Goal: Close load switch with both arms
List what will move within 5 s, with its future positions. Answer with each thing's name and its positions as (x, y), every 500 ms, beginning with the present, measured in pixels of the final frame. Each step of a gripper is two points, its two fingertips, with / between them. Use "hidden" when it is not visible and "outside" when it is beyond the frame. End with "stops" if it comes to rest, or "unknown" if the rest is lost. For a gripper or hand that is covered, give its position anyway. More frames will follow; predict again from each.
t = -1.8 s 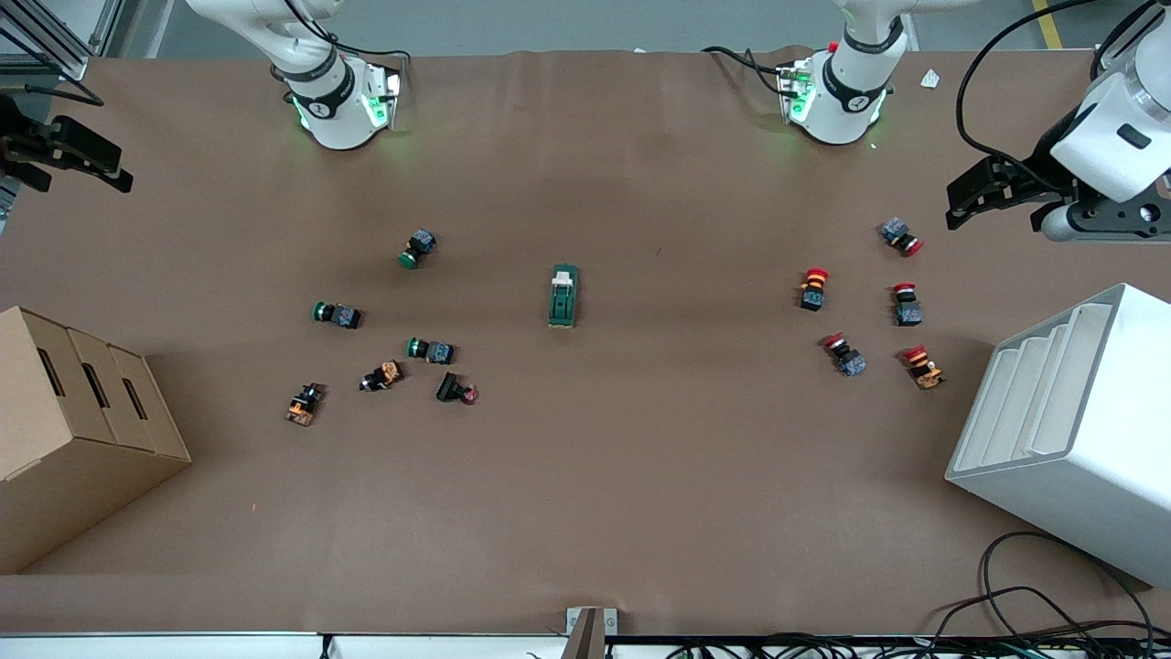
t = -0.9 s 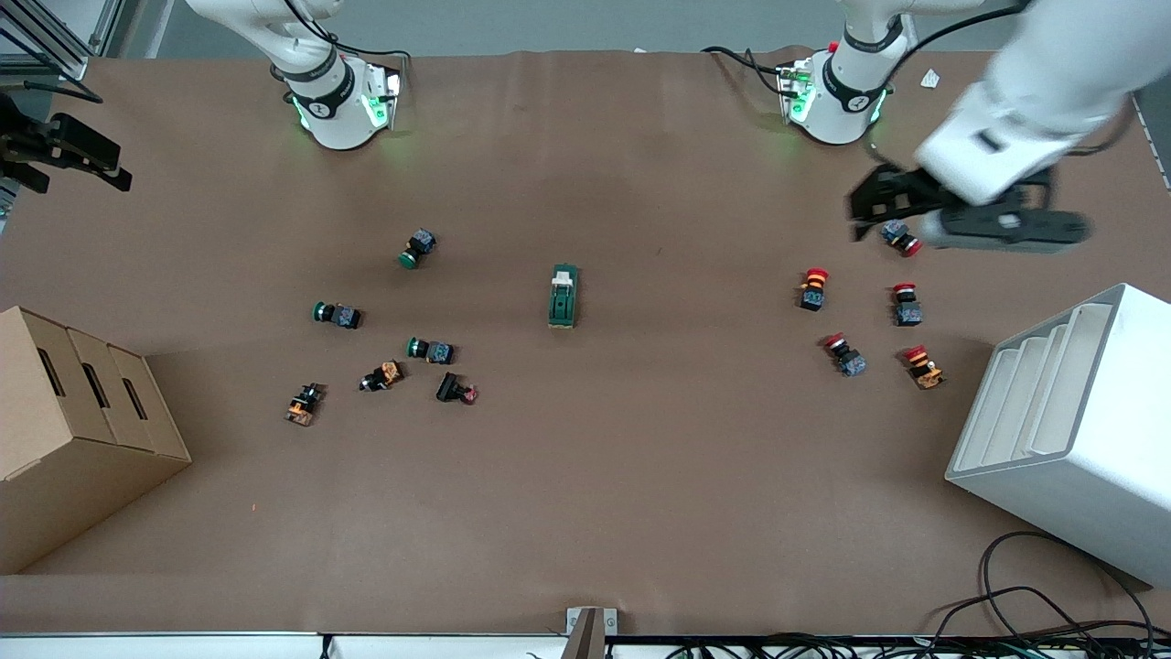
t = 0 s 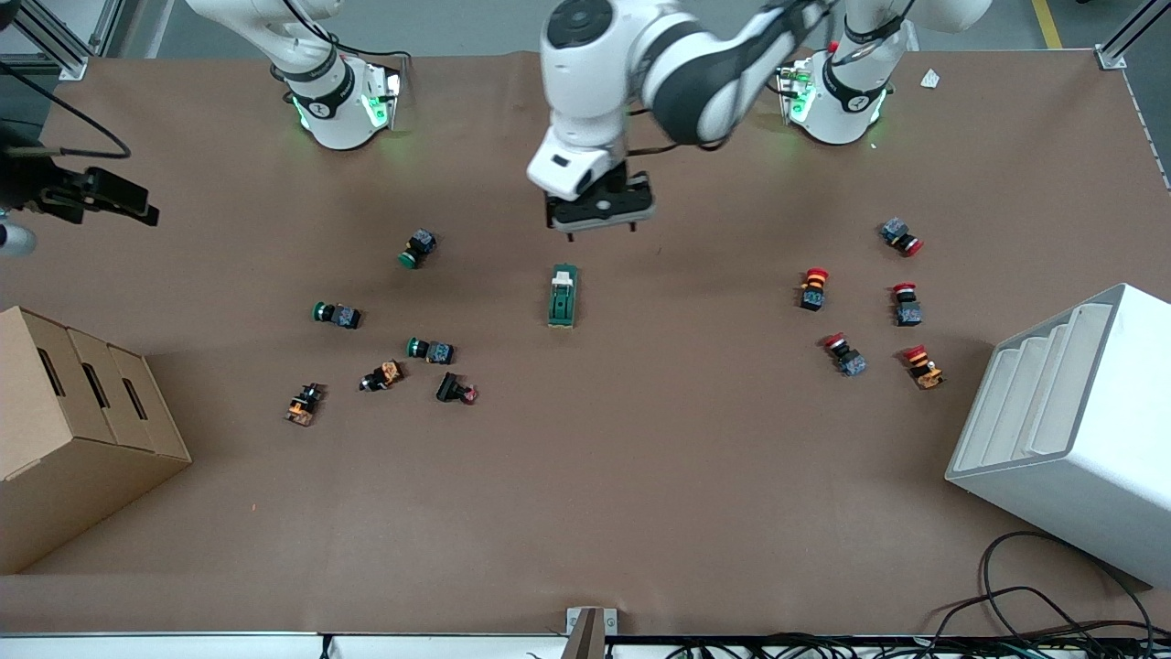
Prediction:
white load switch lever: (562, 278) (562, 278) (562, 278) (562, 278) (562, 278) (562, 279) (562, 279) (562, 280) (561, 288) (560, 295) (560, 304)
robot's left gripper: (572, 237)/(628, 227) (538, 234)/(586, 220) (537, 247)/(581, 235) (542, 255)/(586, 253) (541, 265)/(585, 267) (548, 279)/(592, 280) stops
robot's right gripper: (86, 216)/(155, 218) (236, 250)/(291, 269) (385, 264)/(430, 291) (471, 279)/(510, 308) (523, 277)/(556, 305) (547, 269)/(580, 295) (555, 265)/(586, 293) (562, 268)/(591, 295) (564, 270)/(594, 299) (563, 290)/(592, 321) (561, 295)/(590, 326)

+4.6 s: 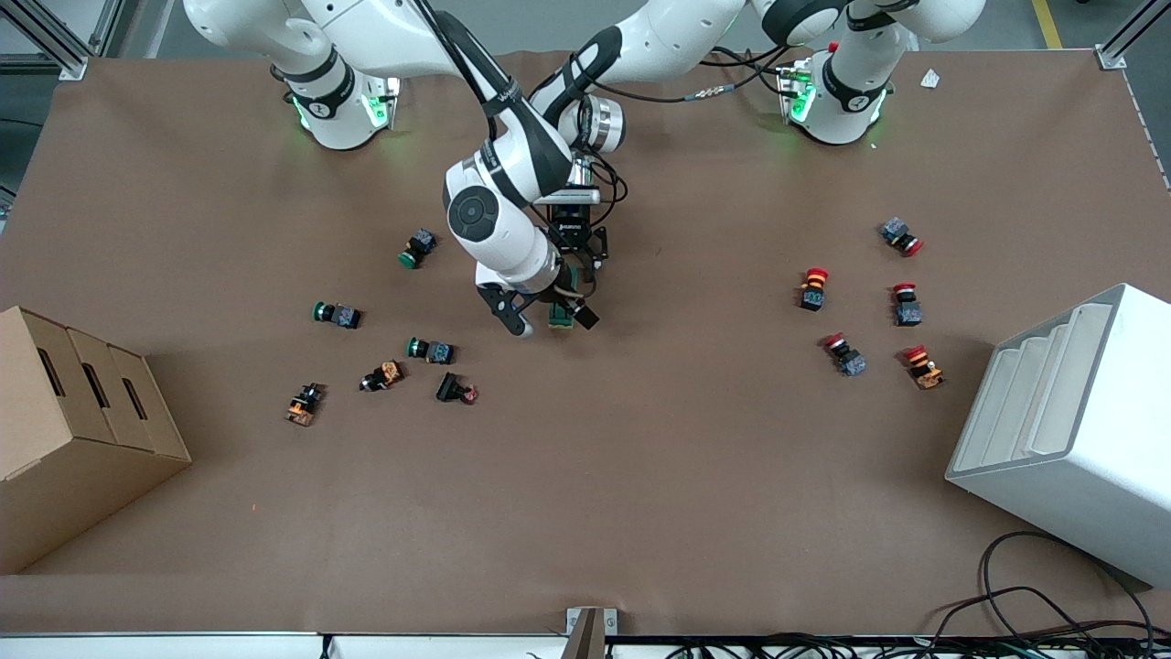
robot's left gripper: (547, 280)/(591, 281) (547, 281)/(591, 281) (547, 281)/(591, 281) (547, 281)/(591, 282) (547, 281)/(591, 282) (539, 276)/(583, 271) (512, 251)/(562, 238) (582, 282)/(641, 261) (744, 307)/(815, 291) (918, 288)/(1004, 290) (940, 232)/(1022, 239)
robot's right gripper: (563, 290)/(592, 321) (560, 299)/(590, 330) (561, 316)/(590, 347) (559, 320)/(589, 351) (475, 354)/(514, 381) (300, 365)/(353, 374) (147, 335)/(212, 338) (91, 306)/(162, 307) (75, 274)/(149, 273) (75, 253)/(149, 251) (74, 245)/(148, 243)

